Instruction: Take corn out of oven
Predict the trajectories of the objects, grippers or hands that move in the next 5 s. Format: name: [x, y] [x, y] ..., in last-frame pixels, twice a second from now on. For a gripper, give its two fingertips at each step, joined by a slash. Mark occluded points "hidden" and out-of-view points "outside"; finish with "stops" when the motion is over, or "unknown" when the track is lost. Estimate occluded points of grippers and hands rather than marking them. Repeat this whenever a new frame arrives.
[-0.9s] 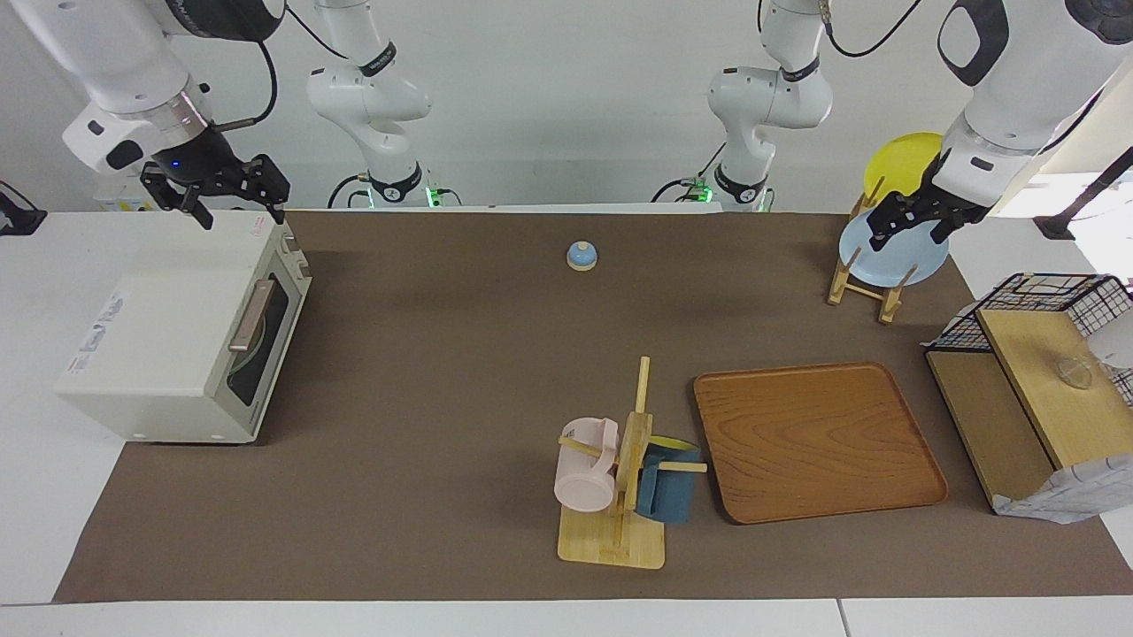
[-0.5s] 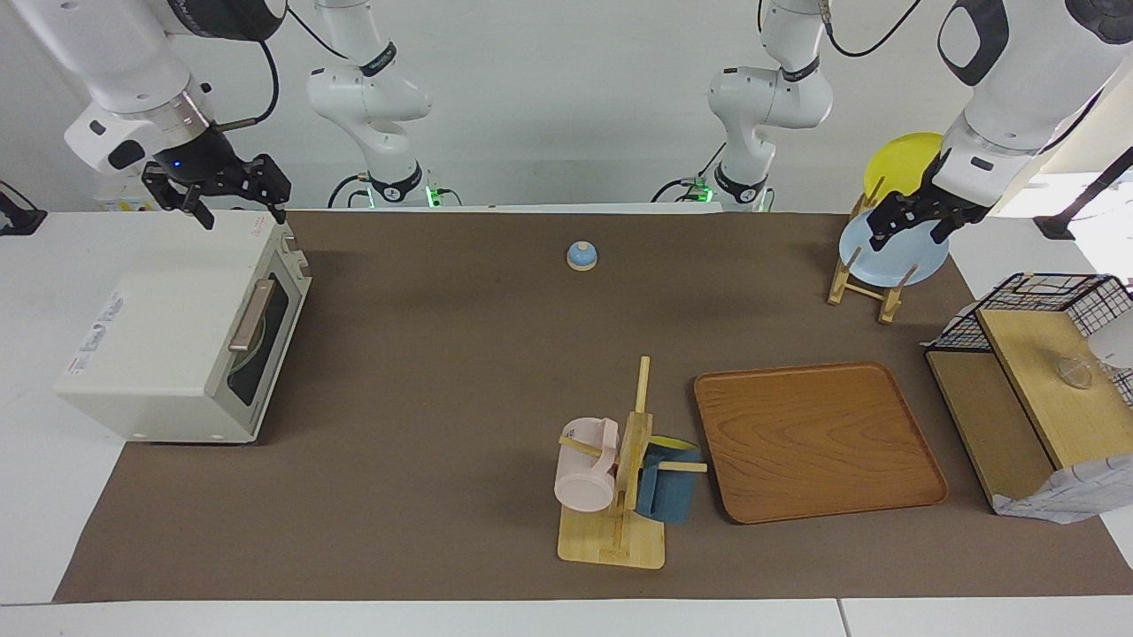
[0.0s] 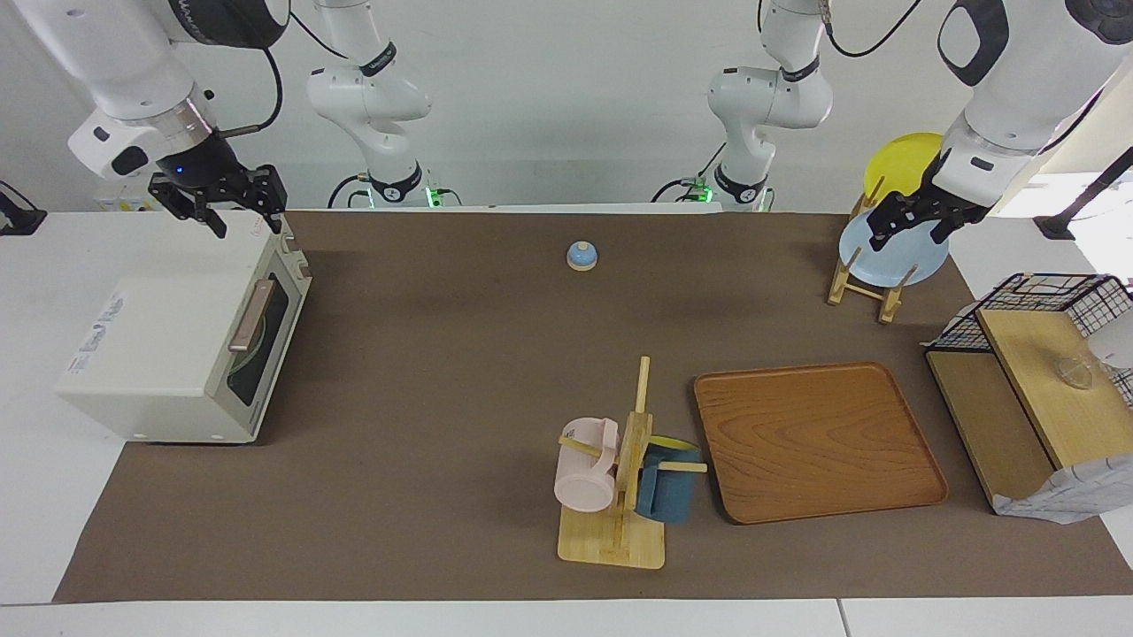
oven door: [262, 343] [262, 343] [262, 343] [269, 345] [305, 355] [321, 363] stops
light green plate: hidden hidden hidden hidden [244, 343] [251, 344] [264, 348] [267, 349] [266, 349] [267, 357] [423, 346]
yellow corn cob: hidden hidden hidden hidden [264, 333] [273, 335] [278, 339] [278, 340] [274, 341] [280, 347] [422, 335]
robot's right gripper: [224, 234]/[276, 230] [259, 298]/[260, 298] [253, 306]/[253, 306] [262, 313]/[262, 313] [350, 363]/[350, 363] [371, 380]/[373, 380] [356, 354]/[378, 356] [309, 331]/[342, 335] [300, 342]/[330, 343] [319, 342]/[320, 342] [461, 317]/[463, 317]

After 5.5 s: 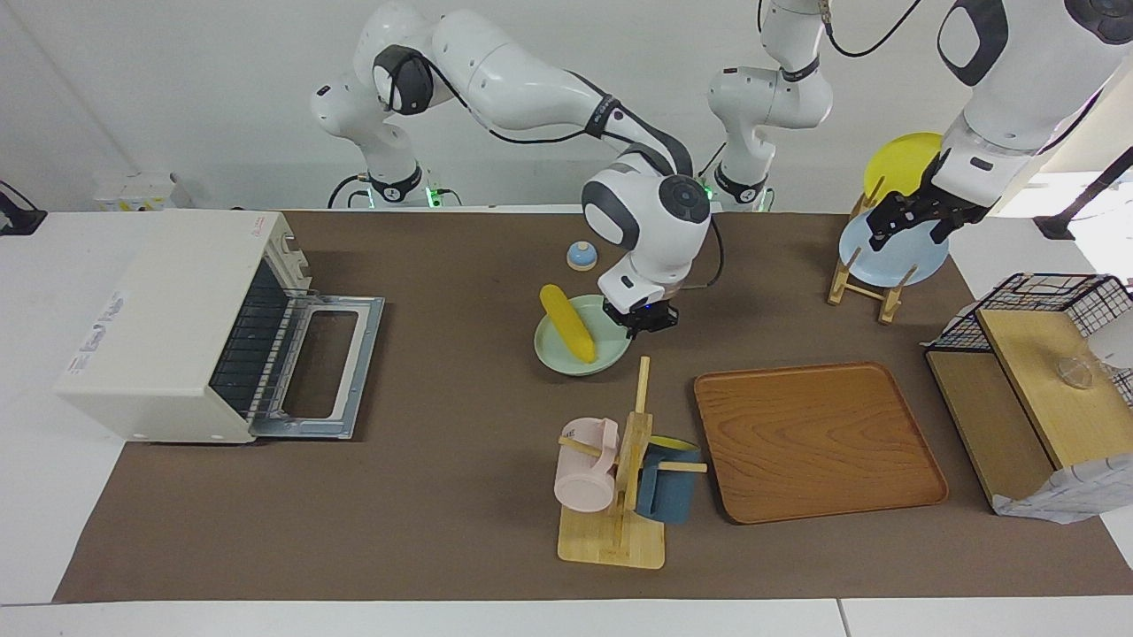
oven door: [322, 364] [322, 364] [322, 364] [322, 364] [322, 364] [322, 364] [318, 361] [297, 352] [272, 345] [262, 343] [262, 343]
yellow corn cob: [568, 324] [602, 340] [602, 340] [613, 345] [725, 379] [795, 413] [808, 430] [816, 428] stops
robot's left gripper: [879, 245]/[936, 236] [847, 271]/[899, 257] [663, 334]/[708, 320] [595, 354]/[633, 342] [650, 374]/[672, 366] [816, 429]/[840, 424] [815, 391]/[864, 381] [873, 246]/[931, 240] [867, 255]/[926, 250] stops
robot's right gripper: [630, 338]/[631, 338] [647, 342]/[671, 347] [503, 342]/[509, 343] [405, 369]/[405, 369] [384, 373]/[384, 373] [372, 372]/[372, 372] [367, 367]/[367, 367] [319, 342]/[320, 342] [261, 316]/[271, 316] [232, 256]/[291, 251] [216, 226]/[281, 221]

